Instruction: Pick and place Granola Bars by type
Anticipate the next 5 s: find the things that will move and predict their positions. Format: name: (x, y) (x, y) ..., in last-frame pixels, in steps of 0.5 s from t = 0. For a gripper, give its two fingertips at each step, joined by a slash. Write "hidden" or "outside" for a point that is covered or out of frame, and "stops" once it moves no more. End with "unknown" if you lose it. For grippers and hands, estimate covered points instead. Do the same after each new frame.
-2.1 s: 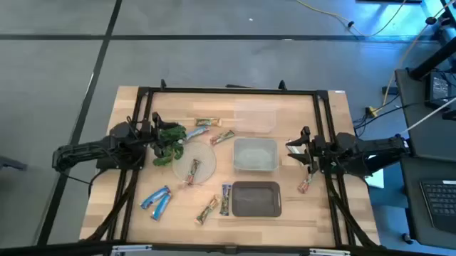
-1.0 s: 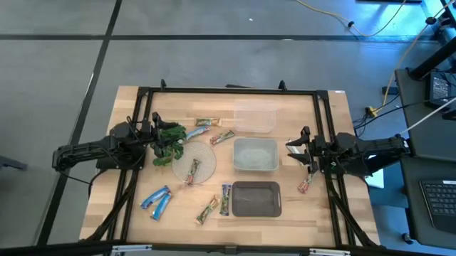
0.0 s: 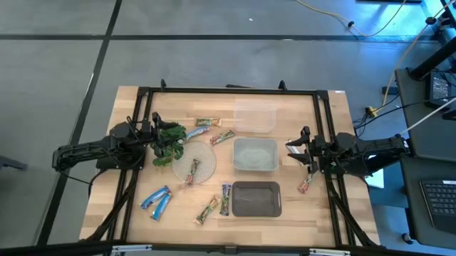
robot's right gripper: (288, 154)/(286, 144) (288, 154)/(286, 144) (288, 154)/(286, 144) (291, 141)/(291, 131) (288, 141)/(290, 131) (289, 133)/(292, 124) (289, 130)/(293, 122) (290, 129)/(294, 121) (292, 129)/(298, 123) (300, 146)/(307, 141) (298, 151)/(305, 145)

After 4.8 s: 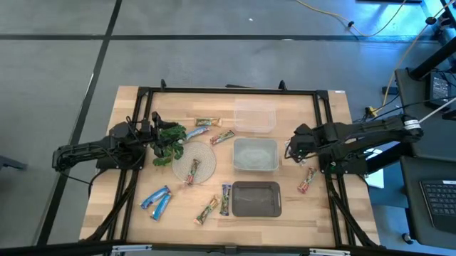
silver granola bar: (295, 152) (295, 152) (295, 152) (295, 152) (297, 152) (301, 150) (293, 138) (277, 127) (260, 116) (251, 112) (250, 111)
robot's left gripper: (179, 125)/(180, 134) (179, 125)/(180, 134) (179, 125)/(180, 134) (179, 125)/(180, 134) (179, 125)/(180, 134) (179, 125)/(180, 134) (178, 124)/(180, 133) (178, 124)/(180, 133) (178, 124)/(180, 133) (178, 124)/(180, 133) (181, 114)/(184, 123)
robot's right gripper: (298, 148)/(306, 143) (295, 152)/(301, 146) (293, 153)/(299, 147) (294, 156)/(300, 150) (297, 155)/(299, 152) (303, 154)/(304, 152) (296, 141)/(297, 139) (259, 115)/(261, 112) (256, 114)/(257, 111) (256, 117)/(259, 111) (267, 116)/(272, 108)

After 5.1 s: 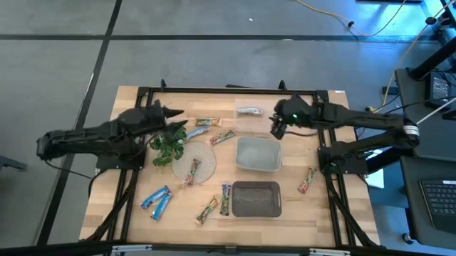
blue granola bar: (195, 133) (195, 133) (195, 133) (195, 133) (195, 133) (195, 133) (196, 131) (209, 127) (233, 143) (242, 151) (249, 157)
robot's left gripper: (185, 112)/(189, 120) (208, 110)/(210, 119) (206, 115)/(208, 122) (195, 123)/(197, 131) (192, 128)/(195, 135) (191, 131)/(193, 137) (194, 132)/(194, 134) (212, 127)/(213, 129) (242, 141)/(242, 144) (251, 152)/(251, 154) (250, 156)/(250, 159)
robot's right gripper: (270, 118)/(275, 111) (273, 127)/(278, 120) (274, 131)/(279, 124) (275, 131)/(279, 124) (275, 131)/(279, 124) (275, 131)/(279, 124) (275, 130)/(279, 123) (278, 131)/(283, 125) stops

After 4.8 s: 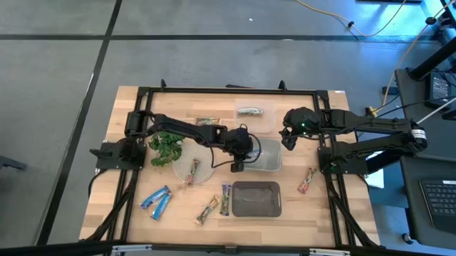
blue granola bar: (248, 155) (251, 161) (253, 164) stops
purple and green granola bar: (226, 199) (226, 199) (226, 199) (226, 199) (226, 199) (226, 199) (226, 199) (226, 198) (225, 197) (223, 194) (227, 185)
robot's left gripper: (250, 155)/(250, 158) (251, 158)/(251, 162) (245, 154)/(244, 164) (226, 173)/(228, 182) (221, 180)/(224, 189) (224, 190)/(228, 198) (226, 194)/(229, 202) (219, 193)/(222, 200) (222, 193)/(225, 198) (222, 194)/(223, 196) (223, 186)/(223, 187)

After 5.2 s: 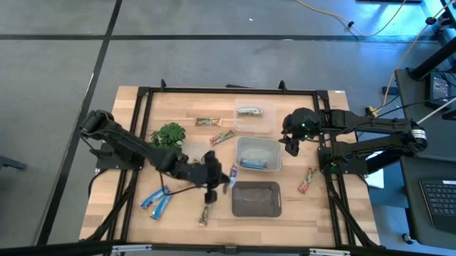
purple and green granola bar: (230, 180) (242, 188) (252, 196) (254, 198) (257, 196) stops
red and green granola bar: (307, 180) (307, 180) (307, 180) (307, 180) (307, 180) hidden hidden hidden hidden hidden (300, 170)
robot's left gripper: (230, 179)/(230, 180) (247, 182)/(246, 184) (253, 196)/(253, 197) (253, 196)/(253, 197) (254, 194)/(252, 199) (249, 184)/(246, 191) (242, 164)/(242, 171) (234, 162)/(235, 168) (231, 166)/(231, 173) (229, 171)/(229, 177) (222, 156)/(223, 162)
robot's right gripper: (279, 142)/(282, 134) (279, 142)/(282, 134) (292, 155)/(296, 148) (299, 168)/(305, 163) (303, 179)/(310, 175) (306, 183)/(314, 179) (305, 182)/(314, 181) (303, 182)/(312, 182) (301, 184)/(308, 183) (302, 182)/(308, 180) (298, 172)/(301, 171)

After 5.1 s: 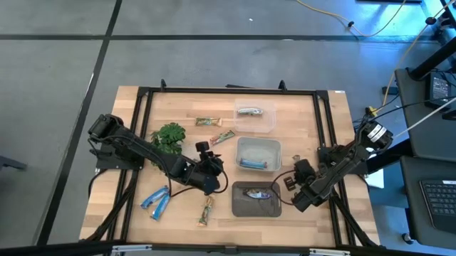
red and green granola bar: (300, 170) (294, 149) (291, 124) (277, 117) (268, 134) (261, 146) (259, 150) (257, 154) stops
robot's left gripper: (221, 155)/(223, 161) (219, 155)/(220, 161) (218, 148)/(219, 154) (211, 133)/(213, 138) (221, 138)/(222, 144) (226, 145)/(227, 151) (227, 148)/(228, 153) (226, 148)/(227, 153) (224, 149)/(224, 155) (223, 146)/(225, 155) (219, 136)/(222, 146)
robot's right gripper: (298, 170)/(301, 169) (291, 148)/(294, 146) (288, 123)/(291, 122) (275, 117)/(276, 115) (265, 136)/(265, 133) (261, 148)/(261, 146) (261, 155)/(260, 152) (263, 151)/(263, 144) (271, 148)/(270, 140) stops

